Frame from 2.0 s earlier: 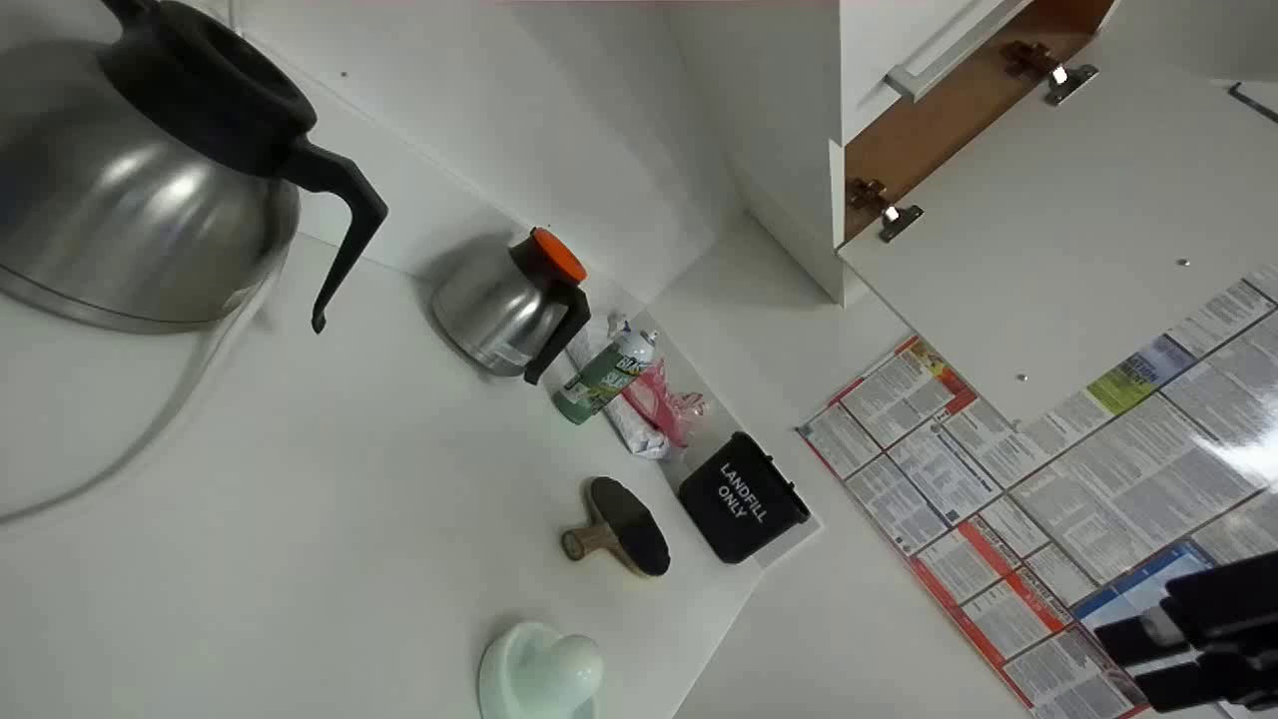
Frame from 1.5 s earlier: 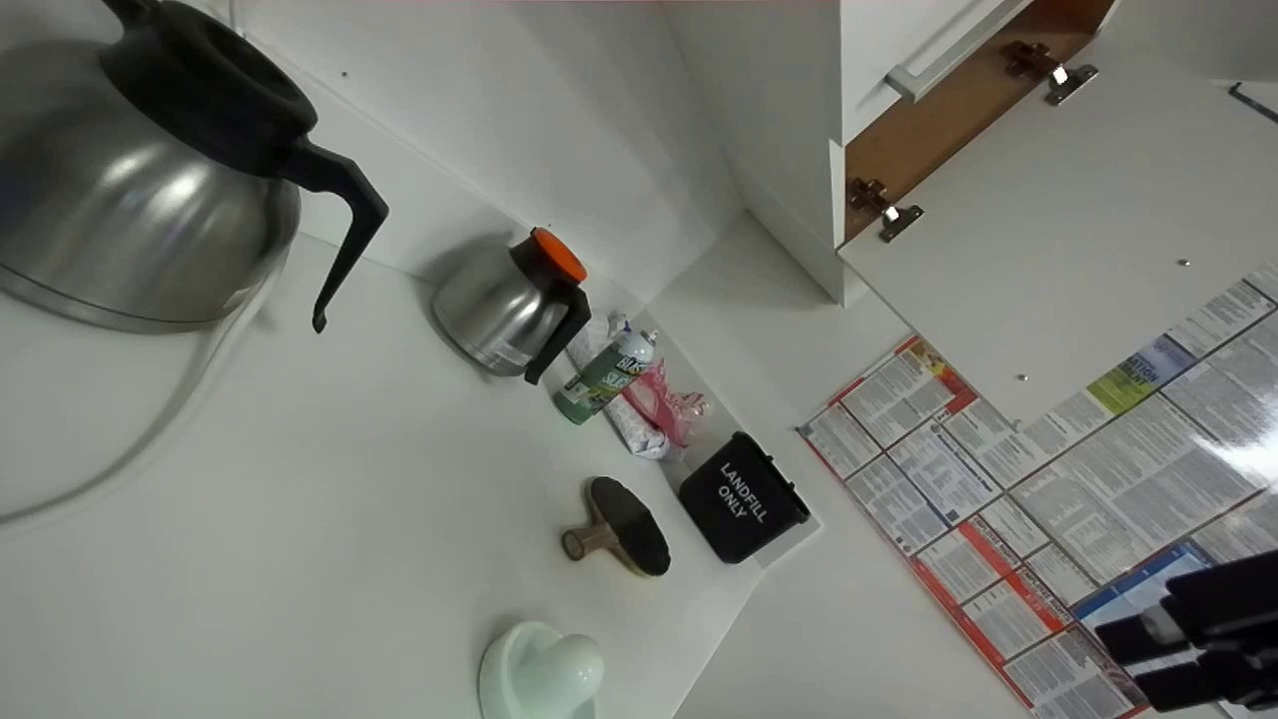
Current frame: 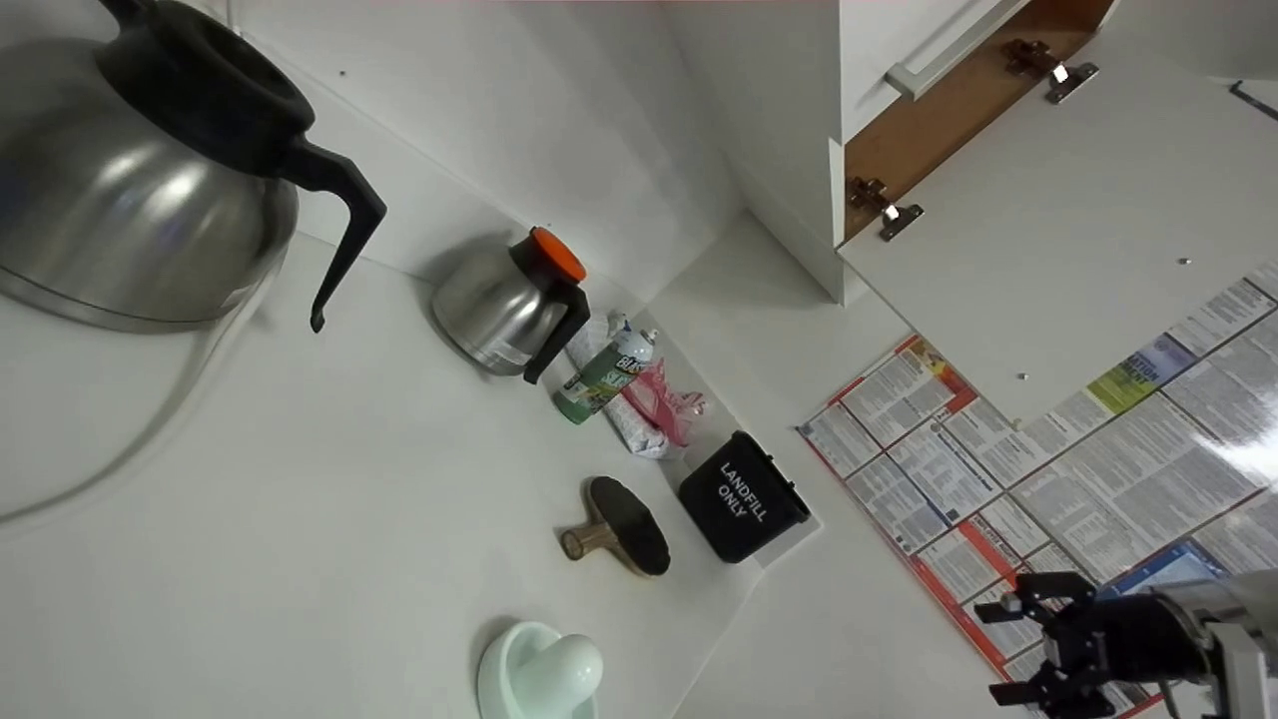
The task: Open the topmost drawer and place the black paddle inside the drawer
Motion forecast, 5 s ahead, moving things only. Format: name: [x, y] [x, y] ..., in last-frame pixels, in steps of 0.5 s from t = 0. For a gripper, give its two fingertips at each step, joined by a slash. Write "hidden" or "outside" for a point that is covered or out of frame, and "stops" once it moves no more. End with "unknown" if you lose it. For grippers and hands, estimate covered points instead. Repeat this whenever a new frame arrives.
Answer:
gripper: [990, 690]/[977, 617] [911, 694]/[894, 623] [907, 695]/[891, 624] [869, 698]/[866, 626] outside/[819, 658] outside/[779, 686] outside/[770, 683] outside/[751, 677] outside/[738, 672] [694, 692]/[723, 645] [675, 682]/[703, 637]

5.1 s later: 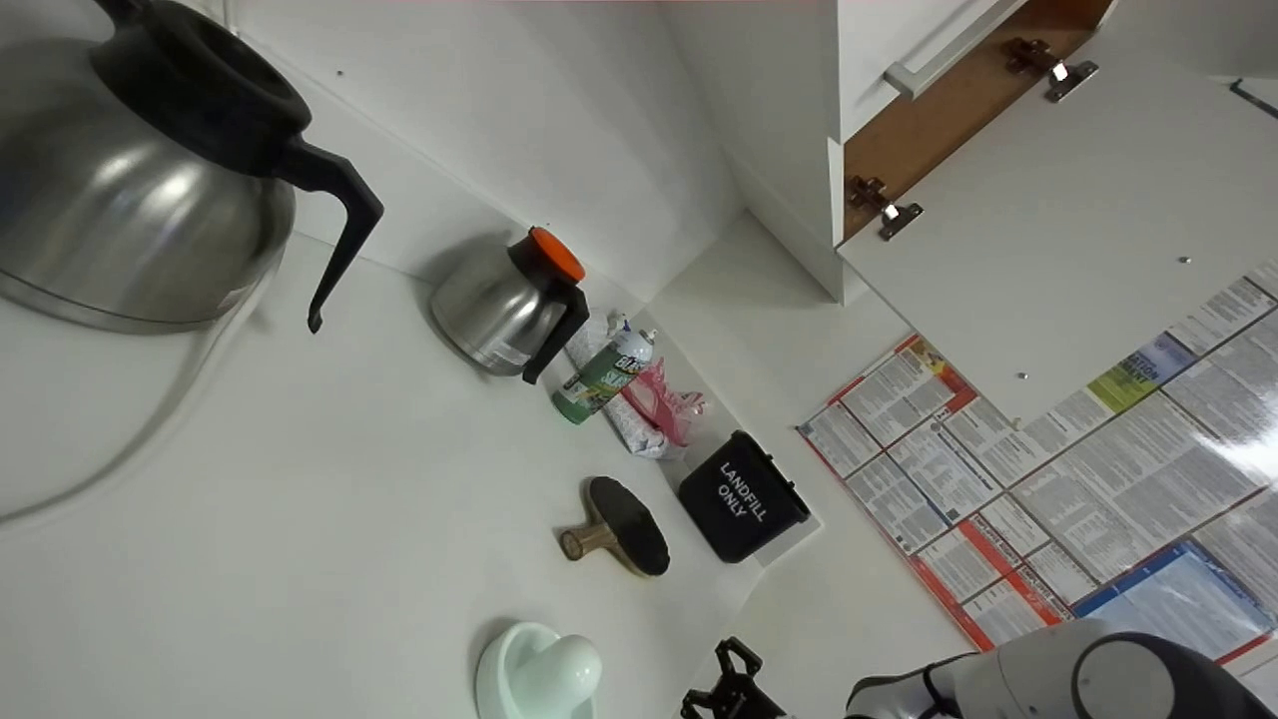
white drawer with wooden interior: hidden hidden [701, 681] [717, 678] [735, 676] [746, 679] stops
gripper: [671, 676]/[696, 638] [672, 658]/[680, 645] [677, 663]/[683, 654] [706, 707]/[714, 699] outside outside outside outside outside outside outside/[898, 709]

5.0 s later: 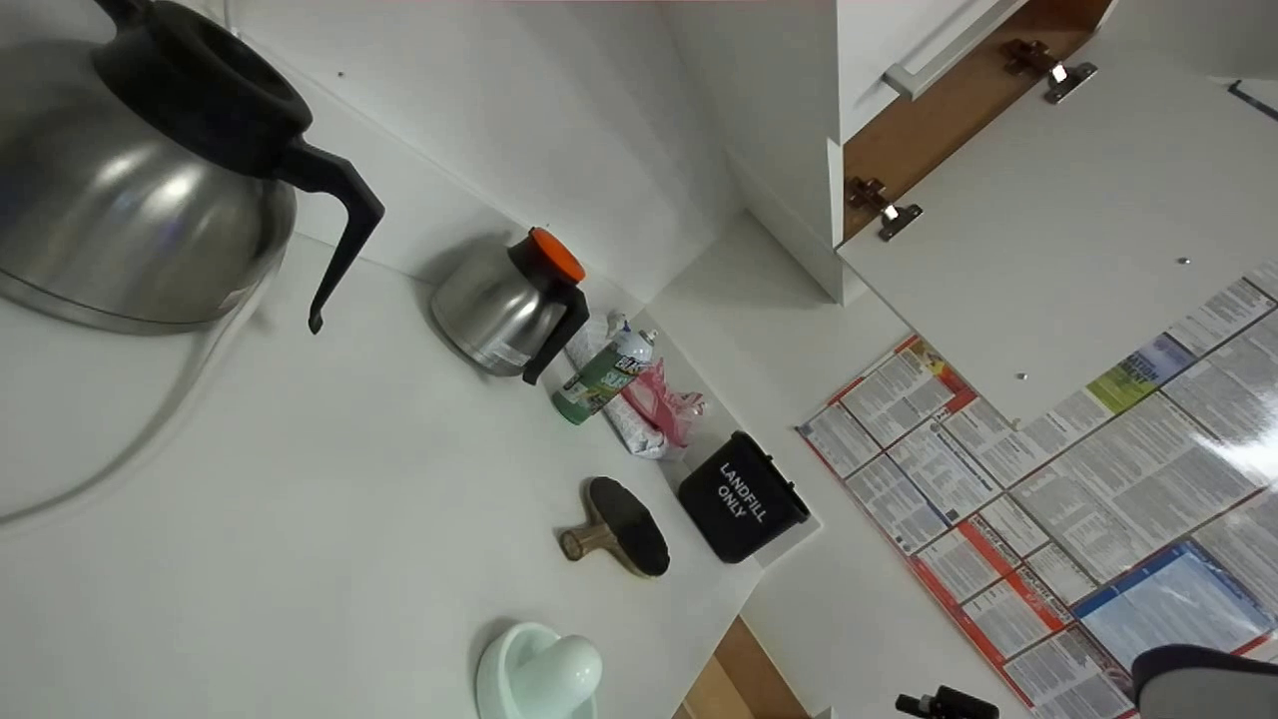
gripper: outside/[898, 709] [861, 715]/[858, 651] [819, 654]/[822, 574] [778, 621]/[770, 535] [738, 621]/[719, 539] [733, 570]/[711, 493] [709, 548]/[687, 470] [706, 551]/[683, 474] [690, 557]/[665, 482] [649, 571]/[621, 497] [629, 566]/[601, 496]

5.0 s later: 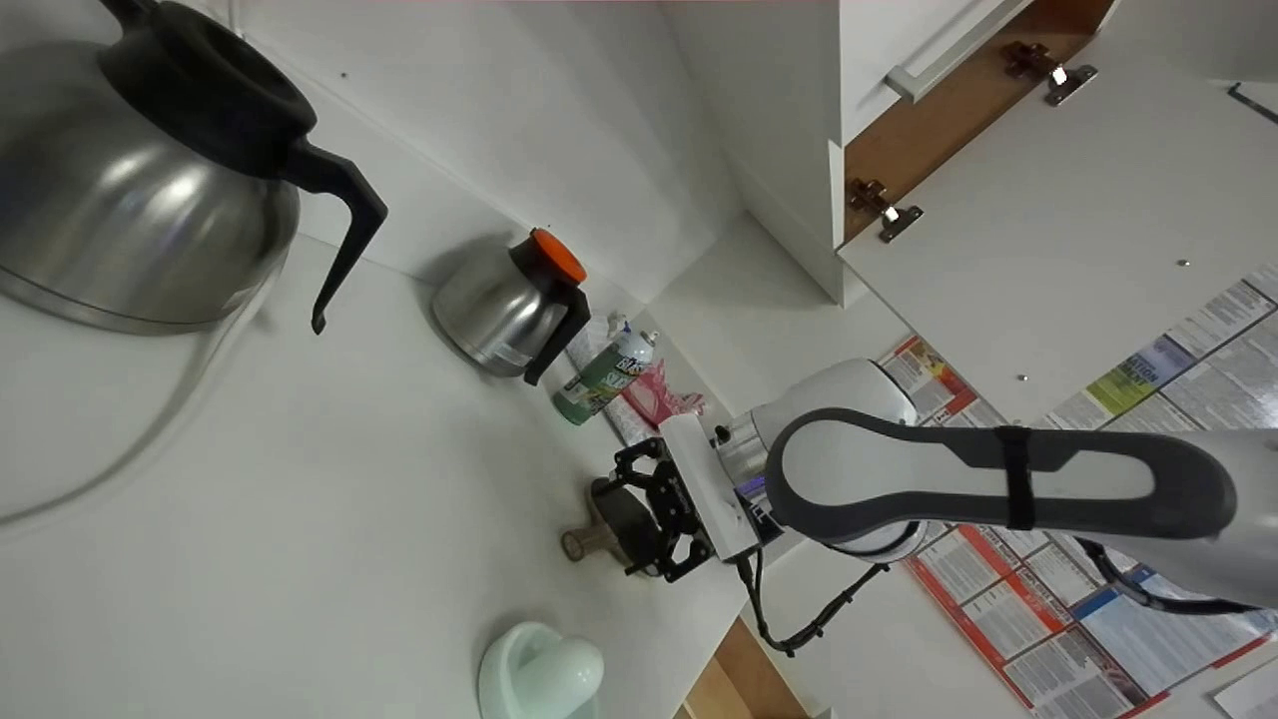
black table tennis paddle: [619, 527] [619, 527] [617, 526] [632, 525] [693, 551] [738, 605] [751, 660] [740, 686] [722, 695] stops
gripper: [629, 566]/[601, 496] [612, 563]/[582, 499] [597, 546]/[584, 520] [610, 541]/[598, 518] [685, 558]/[673, 533] [734, 612]/[721, 587] [760, 672]/[746, 646] [788, 717]/[772, 693] outside/[799, 705] [816, 700]/[790, 661] outside/[817, 674]

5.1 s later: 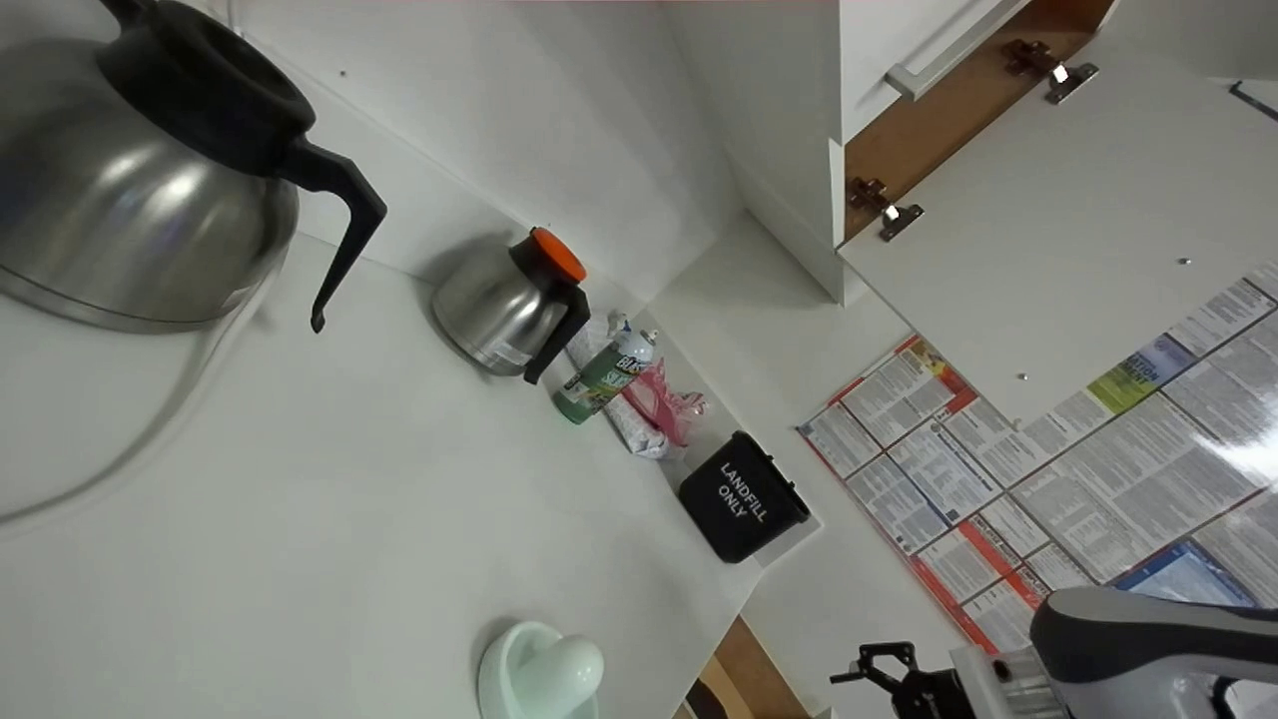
gripper: outside/[833, 683] outside outside outside outside outside outside outside outside [726, 668]/[726, 668] [699, 640]/[699, 639]

